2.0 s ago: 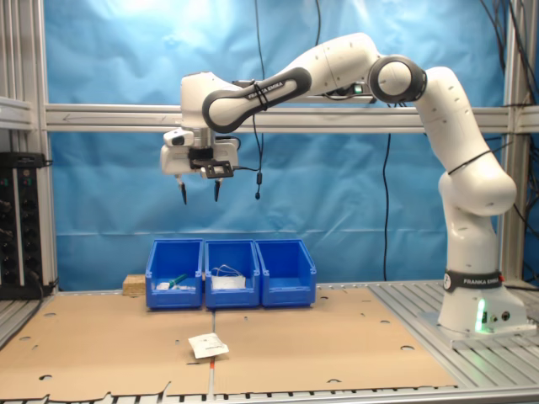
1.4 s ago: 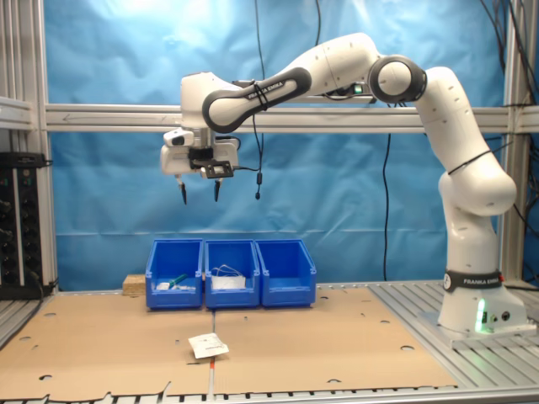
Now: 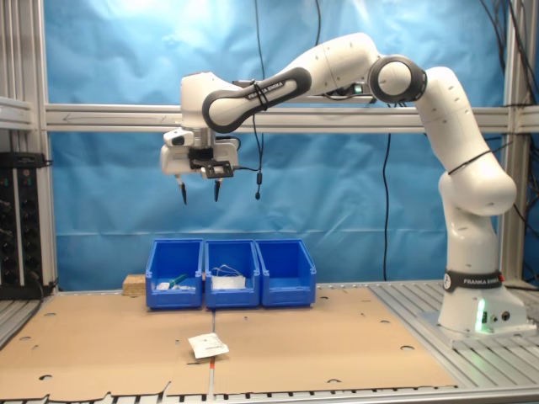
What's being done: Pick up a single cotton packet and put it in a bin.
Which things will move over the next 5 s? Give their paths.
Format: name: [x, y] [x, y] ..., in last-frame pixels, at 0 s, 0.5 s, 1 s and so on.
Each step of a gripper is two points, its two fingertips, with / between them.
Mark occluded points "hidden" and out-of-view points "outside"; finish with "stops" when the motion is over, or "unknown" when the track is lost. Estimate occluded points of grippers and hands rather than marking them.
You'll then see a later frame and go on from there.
robot gripper: [185, 204]/[216, 201] [185, 204]/[216, 201] [185, 204]/[216, 201] [185, 204]/[216, 201] [185, 204]/[216, 201] [185, 204]/[216, 201] [188, 216]/[219, 210] [191, 228]/[222, 220] [195, 240]/[225, 229] [205, 260]/[235, 250] [208, 277]/[239, 268]

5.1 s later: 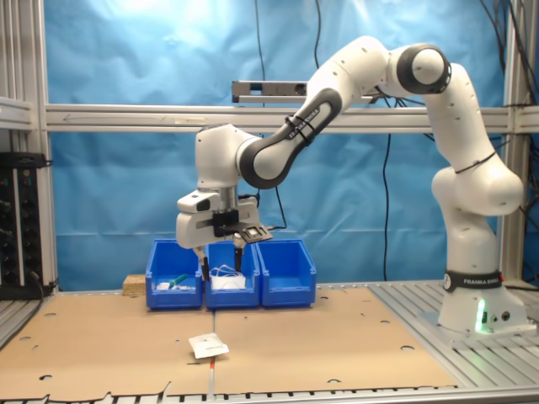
robot gripper: [206, 280]/[238, 271] [201, 304]/[233, 295] [194, 327]/[226, 318] [188, 347]/[222, 339] [189, 358]/[223, 350] [188, 359]/[222, 350] [187, 360]/[222, 351] [187, 360]/[221, 351] [187, 360]/[221, 351] [190, 360]/[220, 351] [198, 358]/[212, 353]

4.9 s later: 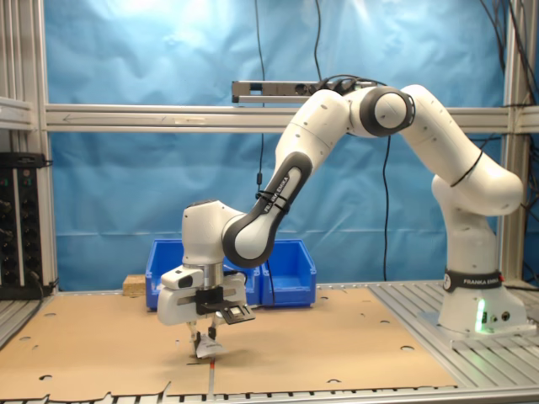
white cotton packet: [209, 346] [208, 345] [207, 345] [207, 341] [207, 321] [207, 301] [219, 268] [242, 251] [258, 244] [266, 240] [275, 241]
robot gripper: [198, 358]/[212, 353] [199, 357]/[210, 353] [200, 357]/[210, 353] [200, 353]/[210, 349] [199, 332]/[210, 328] [199, 311]/[210, 308] [212, 276]/[223, 275] [234, 256]/[246, 255] [250, 247]/[261, 246] [259, 243]/[270, 242] [268, 243]/[278, 242]

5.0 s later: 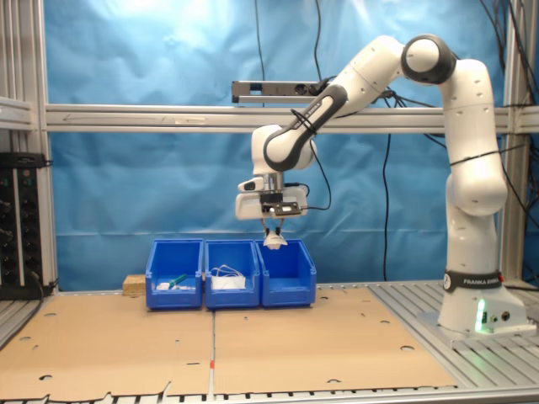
white cotton packet: [275, 241] [279, 241] [280, 241] [280, 241] [280, 241] [280, 241] [280, 241] [281, 281] stops
robot gripper: [268, 243]/[278, 242] [271, 243]/[281, 242] [273, 243]/[282, 242] [273, 243]/[282, 242] [274, 243]/[283, 242] [274, 243]/[283, 242] [274, 243]/[283, 242] [267, 247]/[289, 246] stops

